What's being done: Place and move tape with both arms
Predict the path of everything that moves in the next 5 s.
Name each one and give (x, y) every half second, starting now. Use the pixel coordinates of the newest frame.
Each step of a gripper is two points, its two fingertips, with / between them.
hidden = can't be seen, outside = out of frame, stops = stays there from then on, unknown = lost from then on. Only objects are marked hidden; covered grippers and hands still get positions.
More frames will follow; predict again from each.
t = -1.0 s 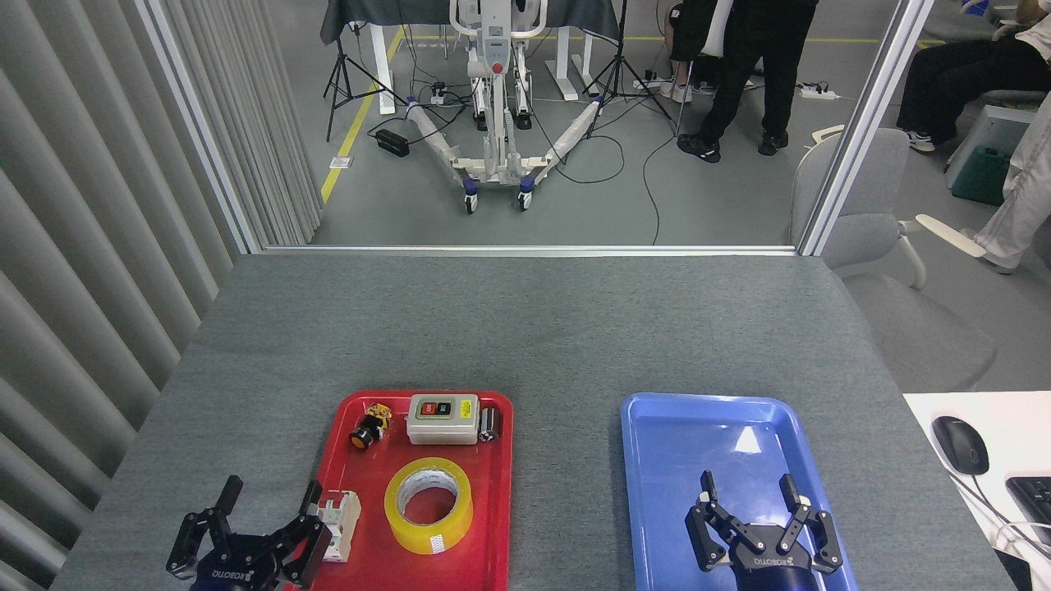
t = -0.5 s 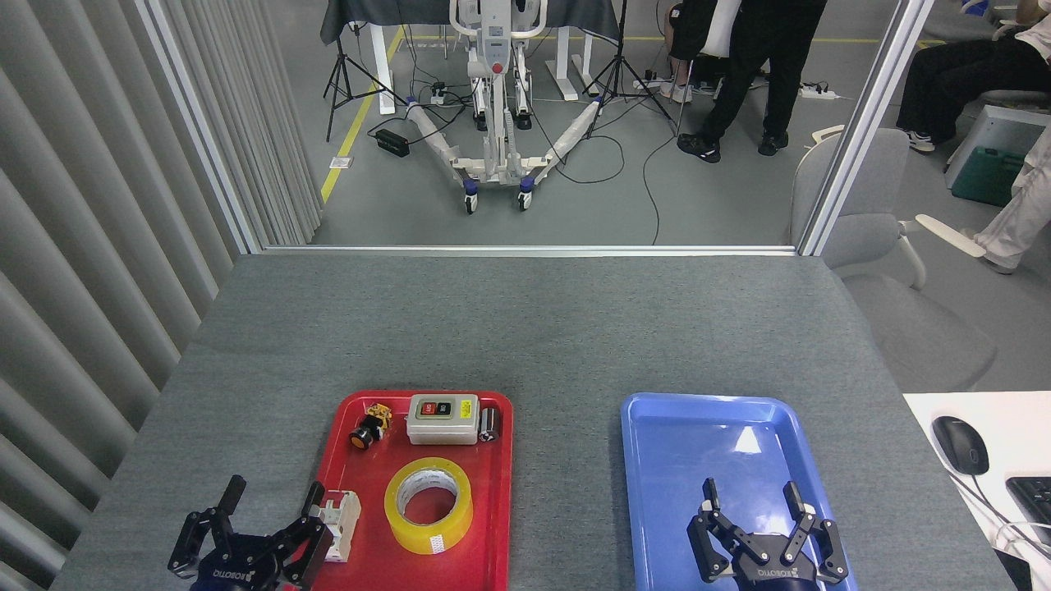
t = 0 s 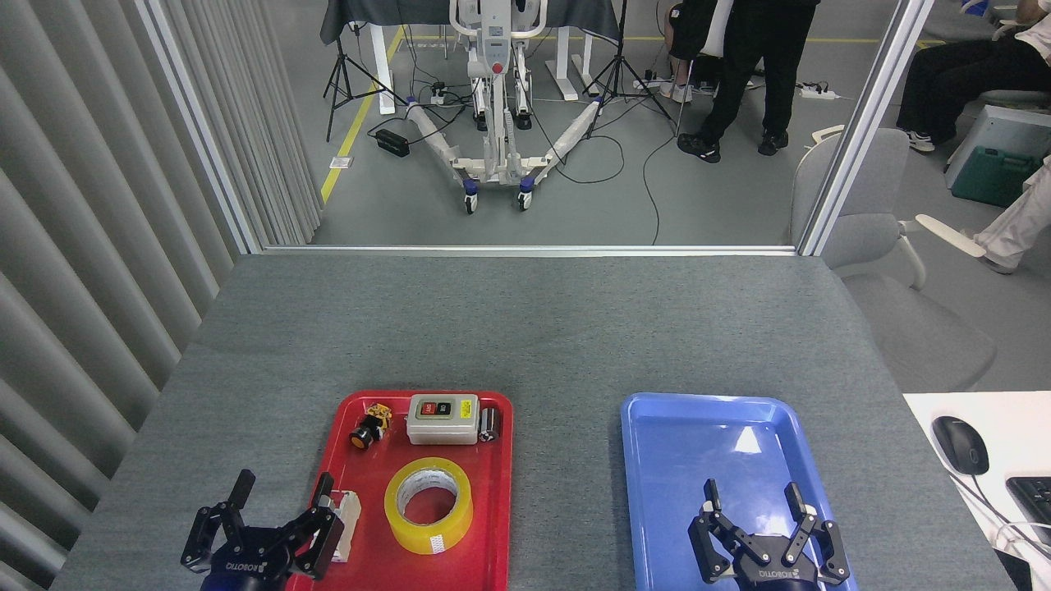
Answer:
yellow tape roll: (429, 504) (429, 504) (429, 504) (430, 504) (505, 478) (591, 463) (624, 473) (629, 496) (633, 506) (636, 506) (646, 507)
robot's left gripper: (252, 466)/(324, 469) (346, 452)/(411, 461) (368, 452)/(422, 480) (412, 491)/(412, 491) (490, 454)/(490, 454) (593, 427)/(593, 427) (616, 450)/(616, 450) (619, 481)/(619, 481) (621, 485)/(621, 485) (622, 489)/(622, 489) (598, 493)/(623, 513)
robot's right gripper: (786, 483)/(711, 481) (786, 485)/(711, 483) (786, 485)/(711, 483) (786, 487)/(711, 486) (786, 487)/(711, 486) (769, 477)/(695, 484) (732, 499)/(672, 545) (699, 500)/(644, 549) (679, 504)/(624, 558) (652, 511)/(626, 537) (626, 524)/(626, 524)

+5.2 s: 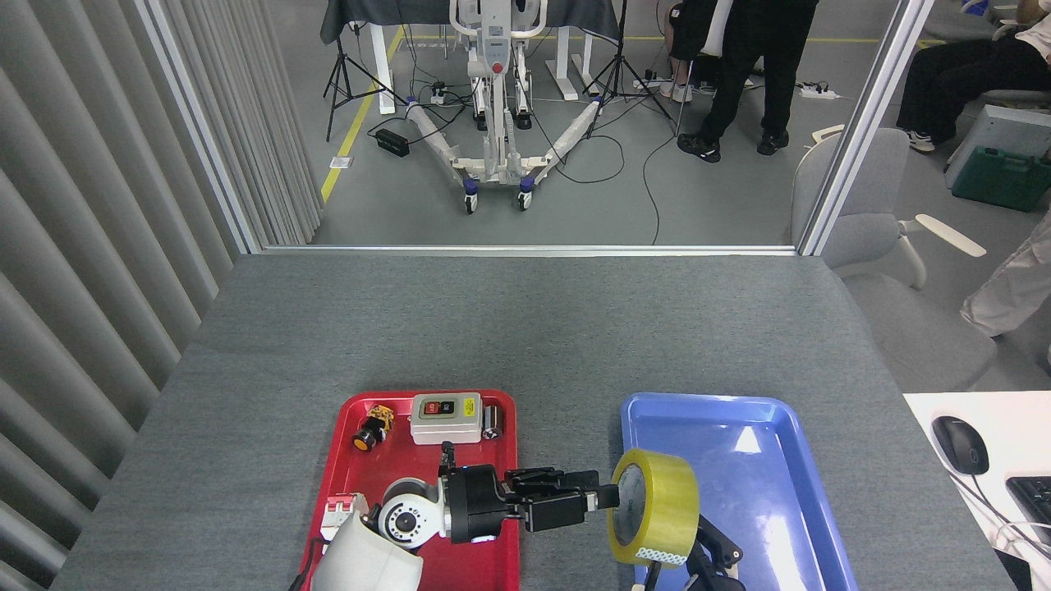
yellow tape roll: (654, 507) (667, 501) (727, 484) (775, 480) (779, 494) (768, 502) stops
robot's left gripper: (584, 470)/(607, 488) (415, 397)/(431, 380) (301, 434)/(344, 427) (261, 472)/(336, 472) (252, 484)/(328, 482) (251, 486)/(328, 482) (271, 466)/(342, 465) (271, 462)/(340, 463) (263, 456)/(333, 458) (275, 458)/(342, 465) (267, 449)/(337, 455)
robot's right gripper: (626, 524)/(626, 524) (639, 518)/(639, 518) (728, 499)/(728, 499) (752, 489)/(752, 489) (792, 498)/(728, 523) (761, 465)/(696, 482) (771, 405)/(700, 406) (791, 429)/(717, 422) (789, 448)/(715, 440) (785, 453)/(711, 447) (775, 456)/(702, 454)

